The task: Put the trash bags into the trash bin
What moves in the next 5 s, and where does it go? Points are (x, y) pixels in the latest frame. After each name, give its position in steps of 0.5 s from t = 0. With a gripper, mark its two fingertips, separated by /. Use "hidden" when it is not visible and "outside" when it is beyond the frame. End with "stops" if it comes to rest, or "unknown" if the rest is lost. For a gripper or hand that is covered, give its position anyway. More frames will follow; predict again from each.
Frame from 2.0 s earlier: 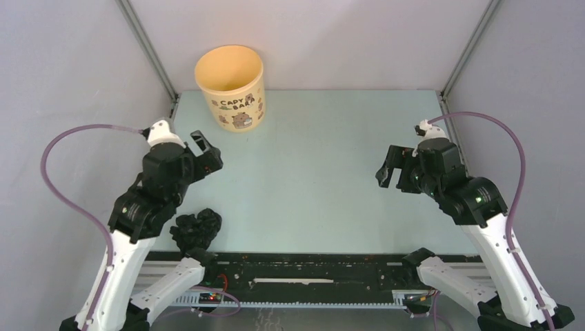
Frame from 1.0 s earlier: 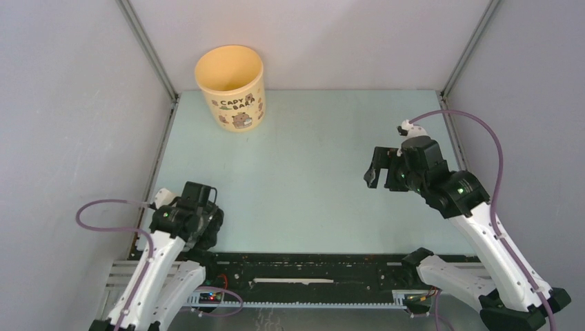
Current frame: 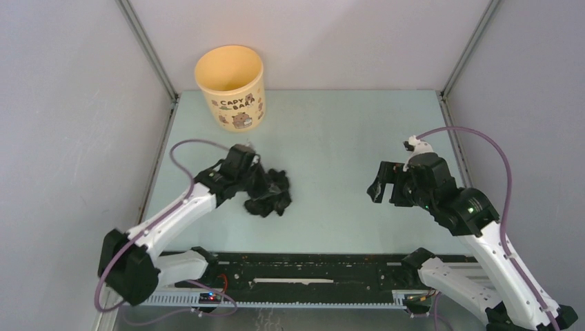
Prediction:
black plastic trash bag: (267, 192) (313, 180) (305, 195) (300, 203) (294, 201) (292, 200) (296, 203) (292, 197) (293, 196) (301, 123) (304, 125)
robot's left gripper: (277, 190)/(277, 190) (311, 186)/(311, 186) (294, 216)/(294, 216) (291, 219)/(291, 219) (280, 210)/(293, 212) (296, 191)/(304, 191) (298, 207)/(305, 205) (270, 179)/(289, 178) (271, 193)/(280, 190) (272, 143)/(272, 143) (278, 181)/(278, 181)
robot's right gripper: (369, 191)/(396, 192) (353, 182)/(375, 185) (340, 194)/(351, 198) (326, 199)/(335, 203) (320, 197)/(320, 197) (317, 194)/(317, 194) (314, 189)/(314, 189) (323, 190)/(333, 191) (311, 190)/(322, 192) (328, 164)/(328, 164) (340, 203)/(340, 203)

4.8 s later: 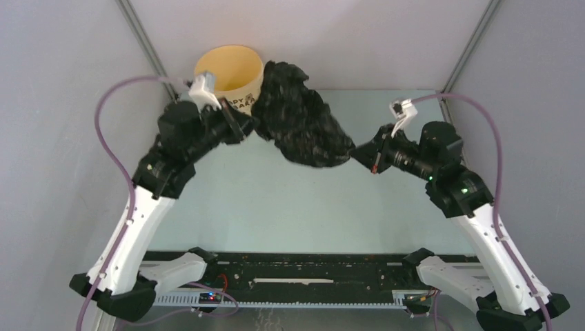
black plastic trash bag: (299, 119) (313, 137) (318, 187) (318, 206) (317, 207) (318, 206) (318, 198) (318, 184) (322, 207) (317, 206) (320, 193)
robot's left gripper: (262, 121)/(262, 121) (285, 175)/(285, 175) (293, 183)/(295, 182) (282, 176)/(302, 174) (291, 165)/(312, 168) (299, 171)/(305, 173) (307, 169)/(307, 169) (313, 165)/(313, 165) (318, 172)/(318, 172) (319, 174)/(319, 174) (293, 168)/(293, 168)
robot's right gripper: (347, 151)/(347, 151) (345, 194)/(345, 194) (355, 210)/(355, 210) (351, 212)/(354, 213) (350, 193)/(353, 195) (349, 195)/(353, 196) (358, 190)/(362, 192) (351, 171)/(360, 179) (338, 150)/(351, 157) (318, 177)/(320, 177) (353, 159)/(353, 159)

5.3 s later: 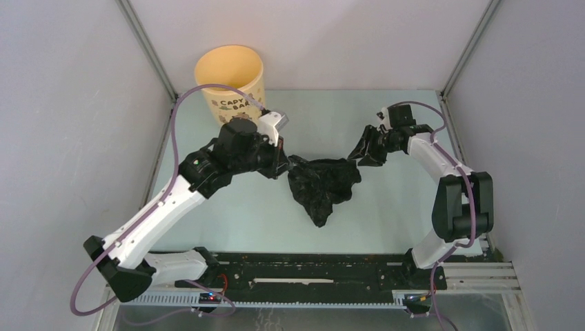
black plastic trash bag: (323, 185) (325, 187) (325, 188) (323, 190) (323, 184) (325, 163) (320, 166) (310, 176) (299, 183) (303, 191) (303, 192)
robot's left gripper: (293, 165)/(293, 165) (308, 169)/(308, 169) (311, 170)/(311, 170) (310, 170)/(311, 170) (268, 168)/(285, 166) (260, 178)/(271, 168) (249, 177)/(262, 167) (215, 173)/(233, 161) (222, 175)/(241, 162) (262, 175)/(277, 168) (288, 177)/(304, 177)
robot's right gripper: (350, 158)/(359, 163) (344, 159)/(364, 158) (320, 181)/(331, 174) (321, 173)/(321, 173) (337, 166)/(337, 166) (326, 123)/(326, 123) (319, 137)/(319, 137) (264, 137)/(264, 137) (340, 159)/(340, 159) (348, 186)/(348, 186) (349, 185)/(349, 185)

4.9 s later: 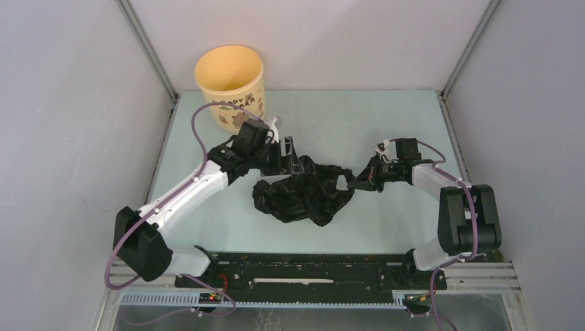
black plastic trash bag: (303, 192) (303, 193) (303, 194) (354, 59) (313, 162) (330, 79) (296, 169) (324, 97) (316, 154) (324, 71) (286, 167)
robot's left gripper: (284, 172)/(303, 170) (288, 177)/(303, 177) (295, 181)/(295, 181) (306, 58)/(306, 58) (271, 212)/(271, 212) (268, 33)/(268, 33) (261, 204)/(261, 204) (265, 37)/(265, 37) (259, 211)/(259, 211) (248, 52)/(248, 52) (258, 196)/(258, 196)
robot's right gripper: (349, 185)/(349, 185) (349, 186)/(349, 186) (347, 188)/(347, 188) (372, 62)/(372, 62) (350, 218)/(350, 218) (388, 55)/(388, 55) (341, 210)/(341, 210) (367, 79)/(367, 79) (354, 199)/(354, 199) (368, 97)/(368, 97) (340, 193)/(340, 193)

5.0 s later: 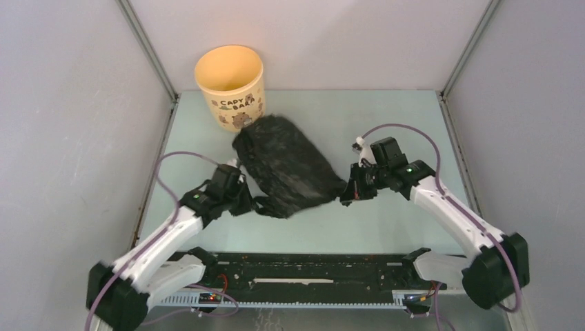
black plastic trash bag: (286, 166) (294, 172) (305, 174) (314, 176) (319, 176) (334, 178) (351, 180) (360, 180) (365, 180) (386, 181) (396, 167)
yellow capybara trash bin: (231, 88) (231, 88) (231, 88) (231, 88) (231, 88) (231, 88) (231, 88) (235, 88) (252, 91) (279, 128) (296, 155)
robot's left gripper: (257, 205)/(257, 205) (301, 140)/(301, 140) (322, 145)/(322, 145) (329, 145)/(329, 145) (314, 139)/(330, 139) (223, 118)/(238, 104) (212, 117)/(222, 96) (218, 100)/(221, 87) (223, 103)/(224, 101) (249, 133)/(250, 132) (261, 162)/(263, 161)
robot's right gripper: (342, 198)/(342, 198) (324, 156)/(324, 156) (323, 161)/(328, 159) (318, 166)/(327, 162) (330, 161)/(330, 161) (358, 158)/(358, 158) (372, 160)/(372, 160) (382, 158)/(382, 158) (384, 157)/(384, 157) (389, 159)/(389, 159) (426, 122)/(426, 122)

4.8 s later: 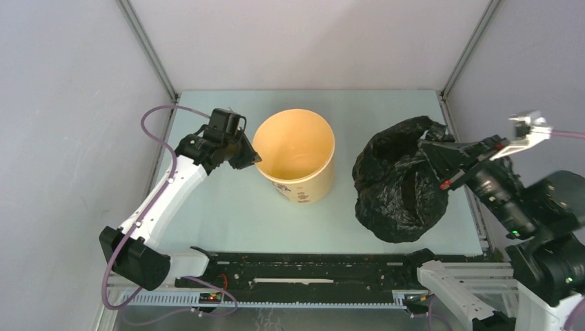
black plastic trash bag: (400, 180) (387, 141) (333, 118) (308, 113) (304, 96) (290, 85) (287, 100) (293, 107) (294, 107) (291, 110) (290, 114)
robot's left gripper: (258, 160)/(259, 159) (263, 163)/(265, 163) (262, 167)/(271, 163) (251, 167)/(271, 159) (221, 169)/(244, 161) (214, 168)/(239, 158) (202, 155)/(228, 144) (263, 133)/(283, 136) (285, 164)/(299, 175) (297, 150)/(309, 157) (283, 151)/(301, 159)
robot's right gripper: (420, 138)/(420, 138) (397, 58)/(397, 58) (320, 35)/(320, 35) (327, 15)/(327, 15) (284, 8)/(284, 8) outside (286, 46)/(286, 46) (305, 61)/(305, 61) (301, 53)/(301, 53) (293, 61)/(293, 61) (289, 72)/(289, 72)

